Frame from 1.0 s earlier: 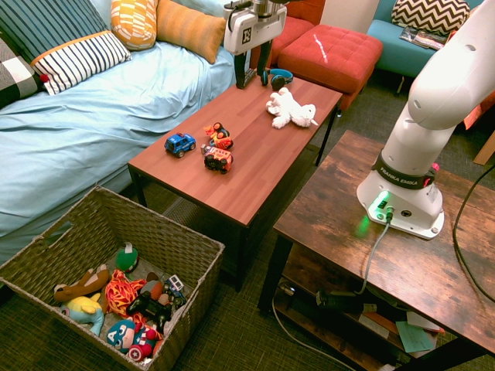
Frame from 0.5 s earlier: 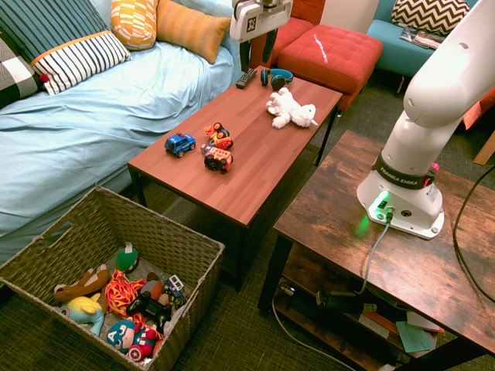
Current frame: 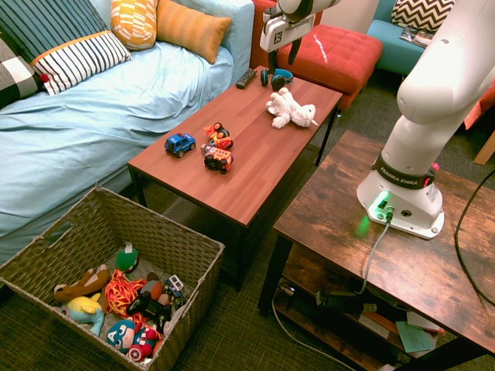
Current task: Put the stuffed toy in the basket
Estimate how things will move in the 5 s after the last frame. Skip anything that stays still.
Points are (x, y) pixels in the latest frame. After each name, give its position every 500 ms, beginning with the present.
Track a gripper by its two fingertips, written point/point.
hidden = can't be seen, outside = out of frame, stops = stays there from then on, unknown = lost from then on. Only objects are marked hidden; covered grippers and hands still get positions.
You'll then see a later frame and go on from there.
white stuffed unicorn: (291, 109) (291, 109) (291, 109) (291, 109) (291, 109) (289, 108) (269, 97) (222, 91) (162, 127) (137, 189) (125, 209)
gripper: (289, 65)/(273, 74) (298, 88)/(282, 97) (303, 101)/(287, 108) (305, 111)/(290, 118) (301, 113)/(288, 119) (297, 115)/(289, 118) (273, 99)/(270, 100) (220, 94)/(217, 95) (169, 138)/(166, 140) (142, 200)/(139, 203) (138, 207)/(135, 210)

